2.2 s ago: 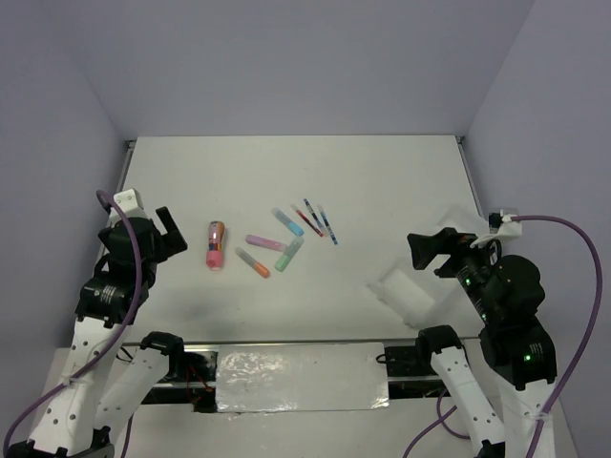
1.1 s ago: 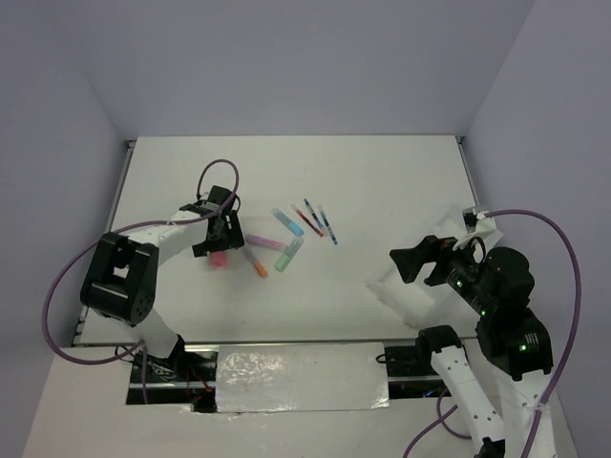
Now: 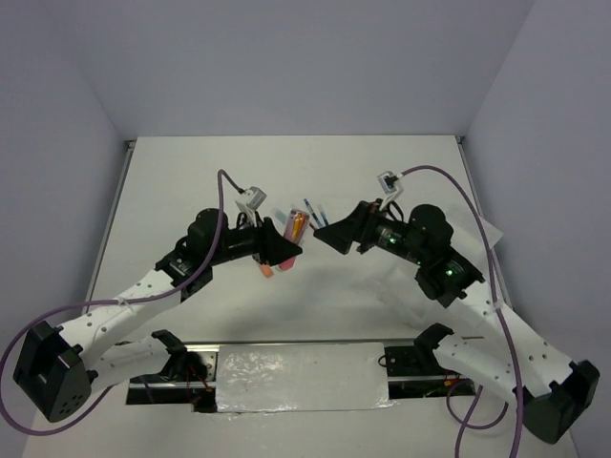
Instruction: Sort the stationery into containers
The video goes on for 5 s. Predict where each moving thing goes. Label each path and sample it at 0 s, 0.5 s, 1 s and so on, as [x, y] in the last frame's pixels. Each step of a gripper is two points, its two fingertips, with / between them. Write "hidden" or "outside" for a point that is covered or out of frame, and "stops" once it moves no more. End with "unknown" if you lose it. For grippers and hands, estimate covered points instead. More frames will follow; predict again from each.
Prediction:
pink-capped tube of coloured pens: [294, 239] [304, 239] [390, 202] hidden hidden hidden hidden hidden hidden hidden [461, 238]
robot's left gripper: [292, 243]/[302, 248] [301, 246]/[309, 253] [249, 225]/[280, 228] [210, 251]/[244, 260] [210, 251]/[244, 260] [211, 252]/[244, 262] [209, 251]/[243, 262] [207, 250]/[241, 260] [204, 250]/[239, 258] [176, 250]/[214, 248] [177, 249]/[215, 247]
robot's right gripper: [318, 232]/[334, 227] [292, 226]/[306, 225] [423, 181]/[440, 194] [481, 188]/[501, 197] [483, 187]/[503, 190] [481, 193]/[499, 194] [477, 206]/[495, 207] [471, 211]/[499, 214] [429, 179]/[463, 184] [325, 196]/[341, 193] [315, 210]/[327, 207]

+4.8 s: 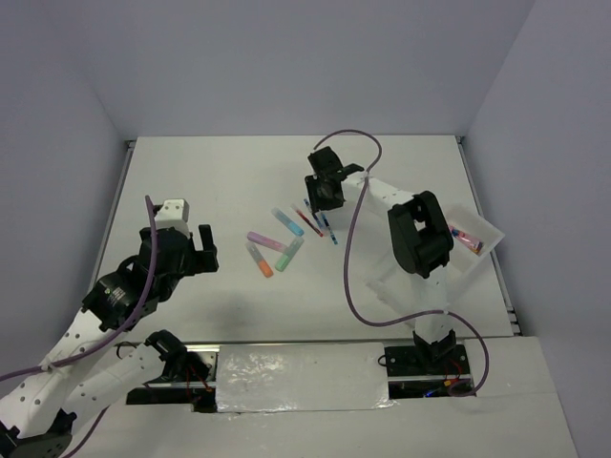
teal-blue pen: [327, 224] [327, 224] [335, 228] [411, 209] [428, 251] [434, 261] [437, 265] stops
robot's right gripper: [314, 208]/[327, 206] [320, 211]/[330, 209] [332, 214]/[332, 214] [414, 188]/[414, 188] [439, 240]/[440, 240] [439, 241]/[441, 240] [410, 223]/[439, 218] [307, 191]/[321, 186] [307, 204]/[319, 199] [316, 206]/[316, 206] [427, 205]/[427, 205]

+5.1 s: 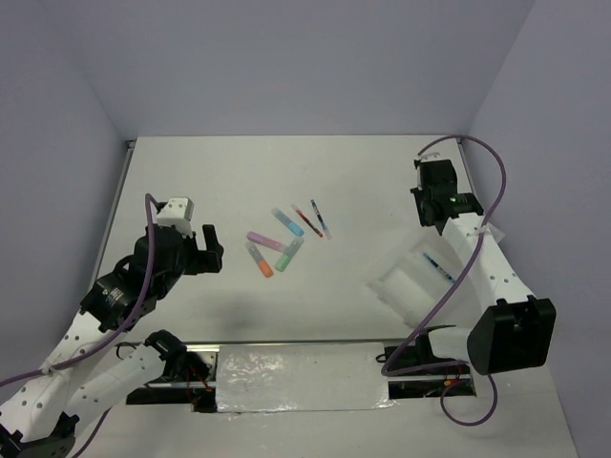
dark blue pen: [321, 219] [321, 219] [321, 219] [321, 219] [321, 219] [326, 221] [371, 227] [440, 240] [436, 253] [426, 261] hidden
robot's right gripper: [434, 215]/[434, 215] [425, 230]/[427, 230] [318, 194]/[344, 183] [307, 205]/[324, 198] [313, 214]/[322, 210] [319, 214]/[321, 213] [366, 209]/[368, 207] [439, 225]/[442, 224] [432, 234]/[448, 233] [358, 212]/[391, 202] [295, 195]/[306, 189]

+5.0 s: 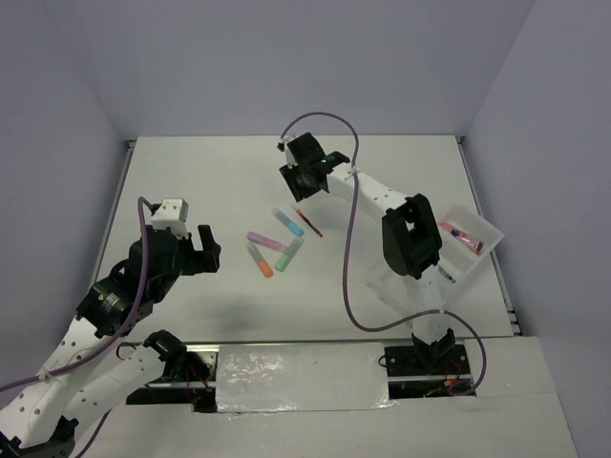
red pen: [307, 220] [307, 220] [335, 221] [382, 221] hidden hidden [432, 260] [432, 260] hidden hidden [432, 260]
orange highlighter: [260, 260] [260, 260] [260, 260] [260, 260] [260, 260] [260, 260] [260, 260] [260, 260] [258, 261] [293, 258] [367, 246]
robot's left gripper: [182, 247]/[219, 247] [182, 247]/[219, 247] [182, 247]/[219, 247] [183, 247]/[220, 247] [185, 247]/[221, 248] [185, 247]/[221, 248] [198, 248]/[233, 244] [236, 252]/[265, 240] [251, 258]/[260, 254] [271, 256]/[281, 254] [367, 229]/[376, 227]
robot's right gripper: [295, 195]/[306, 189] [300, 218]/[309, 212] [307, 219]/[309, 218] [373, 218]/[375, 217] [439, 235]/[441, 235] [424, 246]/[455, 240] [377, 208]/[412, 204] [348, 211]/[380, 205] [372, 237]/[403, 230] [382, 242]/[413, 234] [419, 243]/[453, 239]

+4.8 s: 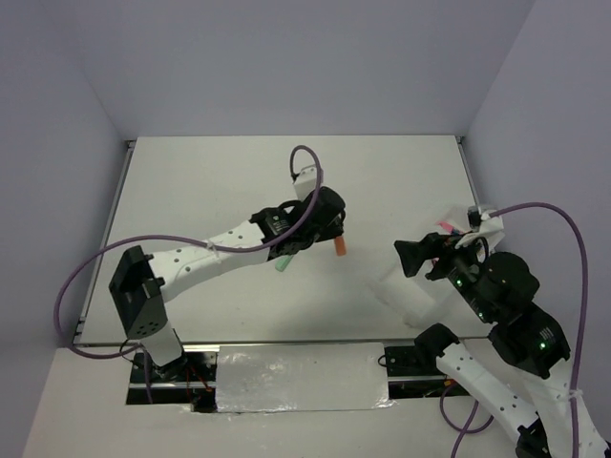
orange highlighter: [338, 236] [399, 258] [420, 271] [407, 293] stops
green highlighter: [289, 254] [289, 254] [289, 254] [289, 254] [289, 254] [289, 254] [294, 255] [340, 251] [385, 265] [405, 283] [404, 293]
robot's left gripper: [329, 225]/[340, 222] [395, 246]/[405, 245] [416, 258]/[426, 257] [388, 256]/[420, 254] [273, 223]/[304, 221] [277, 250]/[302, 258] [287, 254]/[300, 257] [335, 269]/[342, 274] [395, 250]/[397, 260] [409, 285]/[408, 294] [412, 265]/[412, 288]
robot's right gripper: [398, 242]/[430, 236] [434, 248]/[468, 245] [434, 255]/[468, 251] [432, 256]/[465, 252] [403, 263]/[435, 255] [397, 265]/[427, 255] [396, 266]/[426, 256] [399, 266]/[430, 254] [420, 269]/[451, 254] [448, 277]/[479, 260] [447, 277]/[479, 261]

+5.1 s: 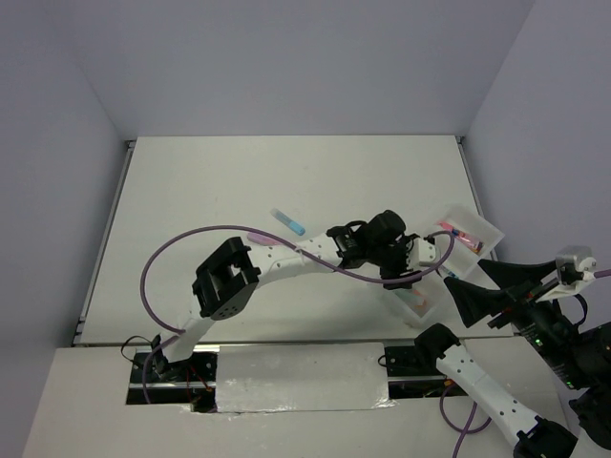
pink-purple highlighter: [267, 241] [267, 241] [265, 241] [264, 240] [293, 242] [392, 243] [406, 266] [415, 284] [418, 288] stops
robot's left gripper: [410, 262]/[411, 286] [261, 195]/[292, 187] [239, 236]/[258, 217] [248, 246]/[263, 231] [279, 238]/[288, 234] [408, 226]/[413, 233] [417, 267]/[416, 276] [430, 265]/[427, 282] [375, 222]/[393, 246] [266, 195]/[291, 177] [269, 221]/[289, 204]
robot's right gripper: [447, 277]/[479, 261] [431, 274]/[463, 259] [410, 268]/[440, 255] [406, 270]/[435, 256] [412, 269]/[441, 255] [436, 273]/[466, 258] [441, 277]/[472, 263] [436, 276]/[467, 262] [436, 276]/[467, 262] [425, 272]/[455, 259] [421, 270]/[451, 258]

